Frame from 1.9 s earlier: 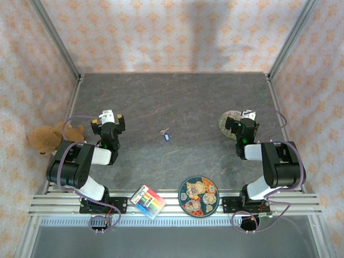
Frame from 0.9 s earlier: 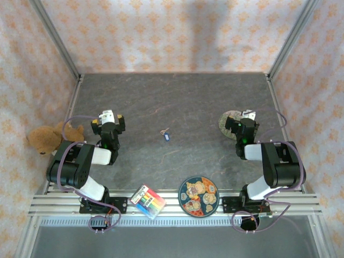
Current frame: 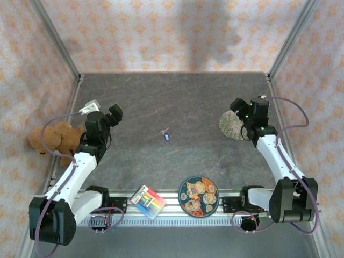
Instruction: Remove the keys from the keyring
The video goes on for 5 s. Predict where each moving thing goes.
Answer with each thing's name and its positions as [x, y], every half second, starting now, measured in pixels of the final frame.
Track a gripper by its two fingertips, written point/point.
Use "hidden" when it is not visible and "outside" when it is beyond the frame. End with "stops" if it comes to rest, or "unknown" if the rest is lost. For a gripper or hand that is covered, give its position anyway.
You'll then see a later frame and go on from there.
keyring with key and blue tag: [166, 134] [166, 134] [166, 134] [166, 134] [165, 135] [163, 135] [160, 134] [160, 133] [159, 132] [158, 132] [169, 123]
robot's left gripper: [100, 115]/[115, 106] [136, 133]/[143, 130] [139, 146]/[146, 143] [133, 153]/[140, 150] [132, 156]/[139, 152] [131, 158]/[139, 154] [131, 158]/[138, 154] [131, 159]/[138, 155] [130, 159]/[137, 155] [130, 160]/[137, 155] [133, 144]/[141, 141]
robot's right gripper: [236, 103]/[248, 114] [211, 121]/[220, 126] [187, 130]/[194, 132] [166, 127]/[173, 127] [162, 131]/[168, 131] [163, 132]/[164, 132] [162, 133]/[163, 133] [160, 131]/[163, 131] [160, 130]/[163, 130] [161, 130]/[161, 130] [167, 116]/[167, 116]

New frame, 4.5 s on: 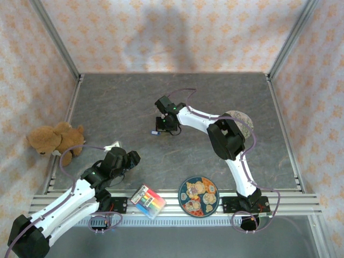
keyring with key and blue tag: [158, 132] [169, 123] [178, 116] [183, 114] [184, 114] [183, 113] [182, 114] [180, 115] [172, 113] [172, 113] [179, 114]
robot's left gripper: [130, 159]/[137, 155] [133, 144]/[141, 141] [151, 128]/[160, 131] [172, 122]/[185, 130] [180, 111]/[192, 118] [178, 111]/[185, 115] [175, 115]/[180, 117] [180, 121]/[180, 121] [169, 115]/[169, 115] [170, 115]/[170, 115] [177, 116]/[177, 116]
robot's right gripper: [161, 130]/[161, 130] [168, 115]/[168, 115] [180, 110]/[180, 110] [186, 111]/[186, 111] [188, 112]/[188, 112] [188, 110]/[188, 110] [187, 110]/[187, 110] [186, 112]/[188, 112] [191, 114]/[202, 115] [191, 113]/[200, 114] [189, 112]/[192, 109]

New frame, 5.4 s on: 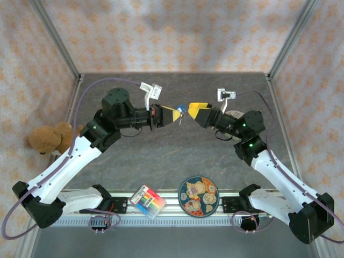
keyring with key and blue tag: [181, 112] [180, 109] [180, 107] [179, 105] [178, 105] [176, 103] [174, 103] [173, 106] [178, 115] [183, 124] [182, 127]
robot's left gripper: [179, 113]/[179, 113] [181, 110]/[181, 110] [177, 108]/[177, 108] [178, 106]/[178, 106] [176, 105]/[176, 105] [173, 103]/[173, 103] [169, 103]/[169, 103] [165, 109]/[165, 109] [156, 120]/[160, 122] [159, 131]/[167, 137] [164, 133]/[172, 142]
robot's right gripper: [189, 110]/[190, 105] [182, 114]/[180, 109] [184, 113]/[181, 107] [181, 113]/[177, 108] [181, 114]/[176, 108] [178, 112]/[175, 109] [175, 110]/[175, 110] [177, 108]/[177, 108] [179, 120]/[179, 120] [189, 122]/[189, 122] [188, 123]/[188, 123]

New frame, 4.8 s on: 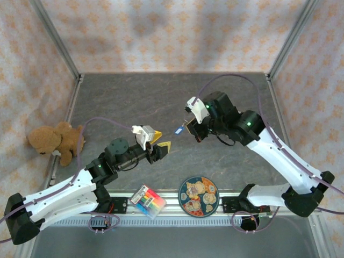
robot's left gripper: [162, 134]/[170, 142] [171, 133]/[178, 143] [177, 131]/[183, 140] [179, 130]/[183, 135] [181, 131]/[181, 132] [176, 128]/[178, 131] [176, 129]/[181, 134] [180, 129]/[183, 133] [182, 130]/[182, 130] [179, 130]/[179, 131] [172, 132]/[175, 137]

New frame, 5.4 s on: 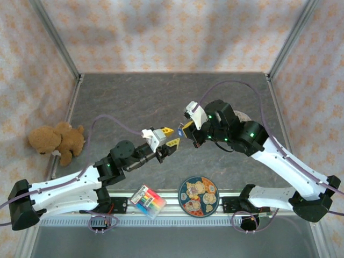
keyring with key and blue tag: [181, 129] [180, 129] [180, 130] [178, 130] [176, 129] [171, 127] [171, 122] [173, 123] [174, 127] [177, 123] [178, 123]
robot's left gripper: [173, 131]/[179, 138] [176, 130]/[182, 137] [178, 129]/[181, 133] [179, 130]/[179, 130] [176, 131]/[176, 131] [170, 130]/[170, 130] [167, 132]/[167, 132] [162, 129]/[168, 137] [163, 124]/[171, 133] [164, 118]/[172, 127] [174, 122]/[179, 130]
robot's right gripper: [184, 129]/[184, 129] [183, 130]/[183, 130] [183, 131]/[183, 131] [184, 131]/[184, 131] [181, 129]/[181, 129] [173, 129]/[173, 129] [171, 127]/[171, 127] [175, 126]/[175, 126] [177, 128]/[177, 128] [182, 123]/[182, 123] [182, 122]/[182, 122]

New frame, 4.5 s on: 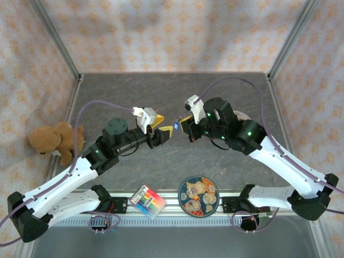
robot's left gripper: [164, 118]/[172, 127] [174, 122]/[180, 130] [178, 124]/[180, 127] [178, 122]/[178, 123] [172, 124]/[172, 124] [172, 118]/[177, 125] [178, 121]/[178, 121] [175, 120]/[176, 120] [171, 123]/[171, 123] [164, 126]/[169, 133] [163, 121]/[172, 132]

